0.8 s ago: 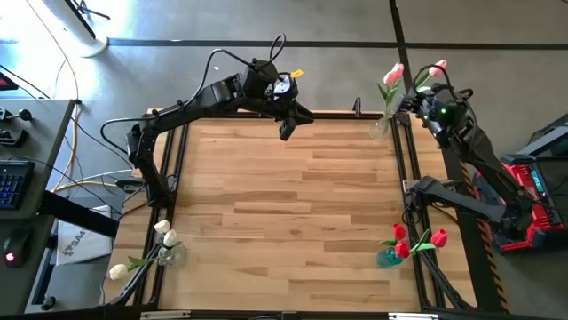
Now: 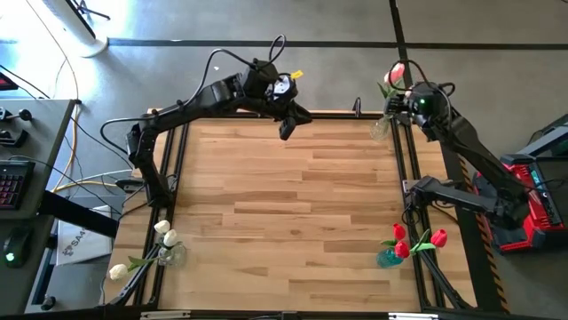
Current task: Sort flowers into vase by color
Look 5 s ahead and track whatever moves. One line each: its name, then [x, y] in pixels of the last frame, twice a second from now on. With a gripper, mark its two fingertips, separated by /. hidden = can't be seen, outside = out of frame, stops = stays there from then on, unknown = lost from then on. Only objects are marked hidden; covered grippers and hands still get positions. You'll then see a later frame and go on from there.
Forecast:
pink tulip: [399, 106] [390, 113] [382, 116] stops
robot's left gripper: [308, 116]/[310, 121] [292, 104]/[293, 106] [275, 120]/[275, 120] [260, 131]/[260, 131] [258, 136]/[258, 136] [259, 142]/[259, 142] [260, 155]/[260, 155] [253, 162]/[253, 162] [244, 164]/[244, 164] [236, 167]/[236, 167] [231, 170]/[231, 170]
robot's right gripper: [395, 93]/[410, 94] [381, 101]/[388, 98] [377, 126]/[377, 125] [357, 152]/[357, 152] [389, 160]/[389, 160] [391, 157]/[391, 157] [393, 160]/[393, 160] [389, 167]/[389, 167] [376, 169]/[376, 169] [362, 175]/[362, 175] [360, 173]/[360, 173]

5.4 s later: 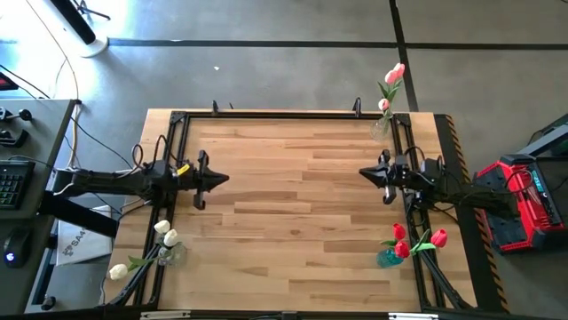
robot's right gripper: [359, 172]/[359, 172] [356, 171]/[356, 171] [358, 176]/[358, 176] [359, 183]/[359, 183] stops

